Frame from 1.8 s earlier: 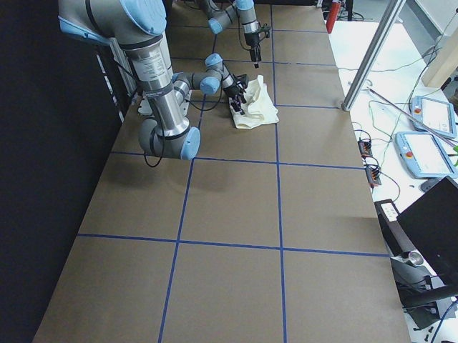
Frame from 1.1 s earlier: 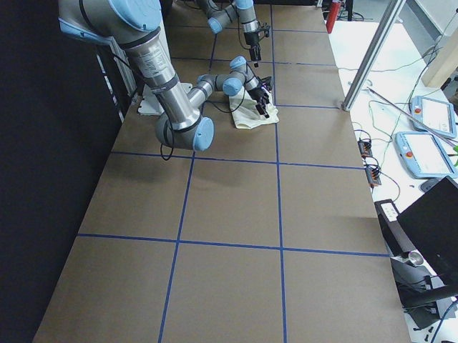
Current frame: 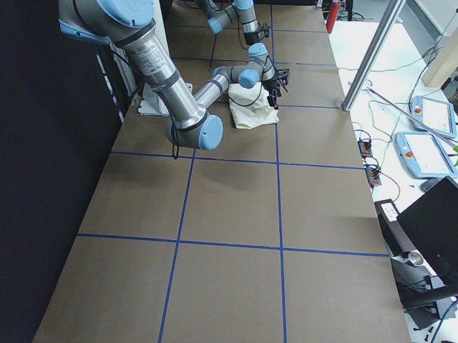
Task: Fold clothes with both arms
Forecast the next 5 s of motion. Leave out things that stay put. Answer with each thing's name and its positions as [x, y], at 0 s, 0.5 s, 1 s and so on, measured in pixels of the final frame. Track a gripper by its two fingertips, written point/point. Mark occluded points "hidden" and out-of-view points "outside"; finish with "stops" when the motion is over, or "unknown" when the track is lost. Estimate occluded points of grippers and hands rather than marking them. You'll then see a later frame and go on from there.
robot's left gripper: [259, 62]/[257, 68] [259, 62]/[257, 68] [259, 62]/[256, 68] [259, 62]/[256, 68] [256, 71]/[252, 76] [248, 81]/[245, 83] [238, 87]/[236, 89] [238, 88]/[236, 91] [237, 88]/[235, 91] [240, 84]/[238, 86] [254, 70]/[251, 72]
robot's right gripper: [279, 97]/[277, 109] [270, 103]/[268, 112] [272, 112]/[272, 113] [277, 116]/[276, 118] [287, 102]/[284, 113] [289, 100]/[287, 112] [289, 100]/[287, 113] [289, 102]/[286, 114] [289, 103]/[286, 115] [287, 103]/[285, 115] [271, 99]/[269, 111]

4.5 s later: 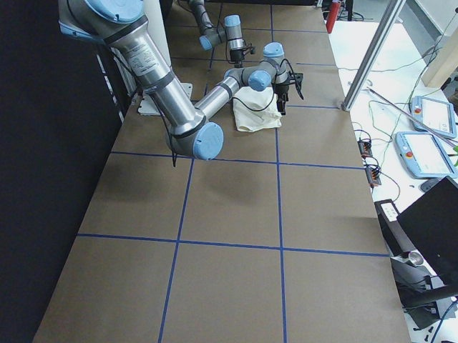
robot's left gripper: [241, 83]/[239, 85] [255, 69]/[252, 71] [257, 65]/[254, 67] [257, 64]/[254, 66] [257, 64]/[254, 67] [265, 48]/[260, 54] [277, 18]/[269, 27] outside/[267, 5] outside outside outside
robot's right gripper: [287, 102]/[284, 115] [270, 99]/[268, 112] [267, 111]/[268, 122] [275, 121]/[276, 131] [286, 124]/[287, 136] [292, 131]/[293, 146] [284, 164]/[291, 181] [247, 217]/[252, 242] [228, 229]/[229, 255] [235, 214]/[233, 240] [237, 208]/[236, 233]

